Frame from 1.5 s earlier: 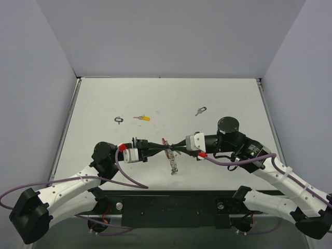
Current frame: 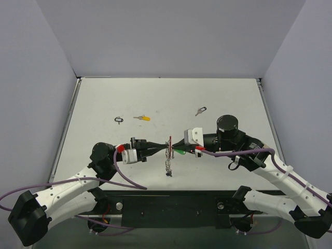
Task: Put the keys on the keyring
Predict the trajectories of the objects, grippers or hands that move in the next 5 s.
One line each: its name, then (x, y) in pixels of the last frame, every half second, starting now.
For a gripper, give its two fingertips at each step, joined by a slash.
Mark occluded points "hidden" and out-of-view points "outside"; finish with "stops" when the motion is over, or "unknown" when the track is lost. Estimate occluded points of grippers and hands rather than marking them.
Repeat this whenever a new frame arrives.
metal keyring holder with red handle and rings: (169, 155) (169, 155) (169, 156) (168, 156) (168, 156) (168, 155) (168, 153) (168, 152) (167, 151) (165, 149) (163, 144)
key with green tag: (178, 151) (178, 151) (178, 151) (177, 150) (176, 148) (175, 146) (173, 143) (172, 143) (172, 146) (171, 144) (169, 139)
robot's left gripper: (169, 146)/(169, 146) (169, 145)/(169, 145) (169, 145)/(169, 145) (169, 146)/(169, 146) (169, 146)/(169, 146) (169, 145)/(169, 145) (169, 144)/(169, 144) (168, 143)/(168, 143) (168, 142)/(168, 142) (166, 139)/(166, 139) (162, 130)/(162, 130)
robot's right gripper: (172, 147)/(172, 145) (172, 146)/(172, 144) (171, 147)/(171, 145) (171, 147)/(171, 145) (170, 147)/(170, 145) (171, 146)/(171, 144) (170, 142)/(171, 141) (170, 140)/(170, 138) (170, 139)/(170, 137) (170, 137)/(171, 135) (166, 130)/(167, 129)

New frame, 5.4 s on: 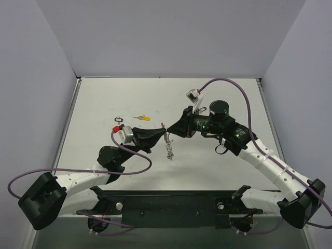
metal keyring holder with red handle and rings: (168, 141) (169, 144) (175, 145) (181, 147) (181, 151) (182, 154) (182, 154) (182, 155) (186, 156) (196, 157) (201, 156)
key with green tag: (169, 136) (171, 136) (178, 140) (184, 144) (185, 144) (186, 145) (187, 145) (187, 146) (191, 147) (202, 148) (205, 146)
robot's left gripper: (166, 129)/(166, 129) (168, 133)/(168, 133) (175, 138)/(175, 138) (182, 140)/(182, 140) (183, 141)/(183, 141) (183, 141)/(183, 141) (184, 142)/(184, 142) (184, 143)/(184, 143) (184, 141)/(184, 143) (175, 127)/(180, 142) (190, 136)/(193, 145)
robot's right gripper: (167, 129)/(169, 128) (177, 132)/(182, 121) (185, 148)/(184, 139) (184, 146)/(184, 140) (184, 145)/(184, 141) (188, 148)/(188, 141) (186, 145)/(187, 140) (185, 145)/(185, 143) (188, 144)/(188, 143) (200, 147)/(200, 146) (207, 136)/(207, 134)

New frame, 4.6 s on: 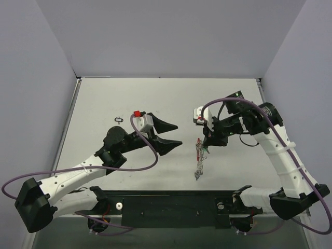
metal keyring holder with red handle and rings: (199, 157) (201, 155) (203, 154) (202, 155) (201, 150) (201, 152) (196, 148) (191, 148) (191, 150) (190, 150) (191, 142)
key with green tag: (205, 148) (205, 145) (205, 144) (204, 146) (203, 145) (204, 146) (200, 140) (195, 136) stops
robot's left gripper: (178, 127)/(182, 142) (192, 136)/(194, 144) (197, 135)/(198, 141) (203, 137)/(203, 141) (203, 140)/(204, 143) (204, 142)/(204, 142) (198, 137)/(198, 137) (193, 131)/(193, 131) stops
robot's right gripper: (204, 144)/(204, 143) (207, 136)/(207, 135) (206, 141)/(206, 139) (205, 142)/(205, 141) (205, 143)/(205, 141) (205, 143)/(205, 142) (206, 138)/(206, 131) (203, 144)/(201, 134) (198, 141)/(196, 134) (197, 141)/(196, 135) (195, 135)/(195, 133)

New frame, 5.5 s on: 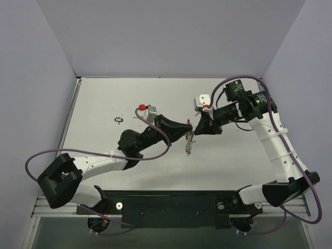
metal keyring holder with red handle and rings: (189, 138) (193, 141) (192, 140) (192, 142) (193, 149) (195, 146) (193, 138) (195, 145) (193, 142) (193, 140) (191, 141)
key with green tag: (191, 133) (193, 131) (193, 134) (193, 137) (194, 139) (196, 140) (196, 130) (196, 135) (196, 135) (195, 135) (193, 135)
robot's left gripper: (192, 126)/(192, 126) (193, 123)/(193, 123) (194, 129)/(194, 129) (194, 130)/(194, 130) (194, 131)/(194, 131) (184, 126)/(185, 130) (188, 137)/(190, 144) (190, 129)/(192, 134) (192, 129)/(194, 134) (194, 132)/(194, 132) (189, 134)/(189, 134)
robot's right gripper: (194, 134)/(194, 132) (196, 132)/(196, 127) (197, 132)/(197, 126) (195, 135)/(195, 132) (195, 135)/(195, 133) (197, 138)/(197, 136) (196, 131)/(196, 129) (196, 132)/(196, 130) (195, 132)/(195, 130) (195, 132)/(194, 131) (200, 129)/(200, 123)

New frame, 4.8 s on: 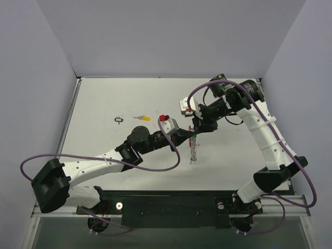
metal keyring holder with red handle and rings: (193, 144) (188, 138) (188, 144) (189, 144) (189, 144) (189, 142) (188, 140) (189, 141) stops
key with green tag: (195, 137) (191, 133) (191, 133) (192, 134) (191, 134) (190, 132) (189, 131) (190, 133) (192, 137) stops
robot's left gripper: (193, 133)/(193, 133) (188, 130)/(188, 130) (189, 130)/(189, 130) (189, 131)/(189, 131) (189, 131)/(189, 131) (188, 130)/(188, 130) (187, 128)/(187, 128) (189, 132)/(189, 132) (191, 133)/(191, 133) (190, 132)/(191, 134) (179, 131)/(183, 140)
robot's right gripper: (195, 133)/(194, 129) (200, 138)/(198, 132) (197, 133)/(195, 127) (195, 131)/(194, 127) (193, 131)/(193, 130) (192, 135)/(191, 134) (196, 139)/(195, 135) (195, 134)/(194, 130) (193, 135)/(192, 132) (193, 135)/(193, 134) (195, 132)/(194, 131)

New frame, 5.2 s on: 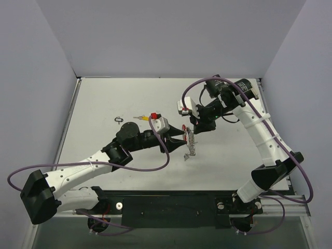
metal keyring holder with red handle and rings: (189, 141) (192, 141) (189, 141) (189, 144) (192, 144) (190, 143) (188, 145) (188, 144) (182, 142) (187, 143) (186, 145)
robot's left gripper: (184, 132)/(187, 141) (189, 133)/(191, 138) (189, 130)/(191, 135) (188, 130)/(190, 134) (190, 132)/(191, 134) (192, 131)/(192, 133) (192, 133)/(192, 133) (185, 128)/(185, 128) (186, 129)/(186, 129) stops
robot's right gripper: (194, 133)/(194, 132) (195, 133)/(194, 132) (194, 134)/(194, 132) (194, 134)/(194, 132) (194, 134)/(194, 132) (194, 134)/(194, 132) (194, 135)/(193, 132) (202, 136)/(199, 127) (192, 134)/(190, 127) (194, 136)/(192, 131) (193, 136)/(192, 131)

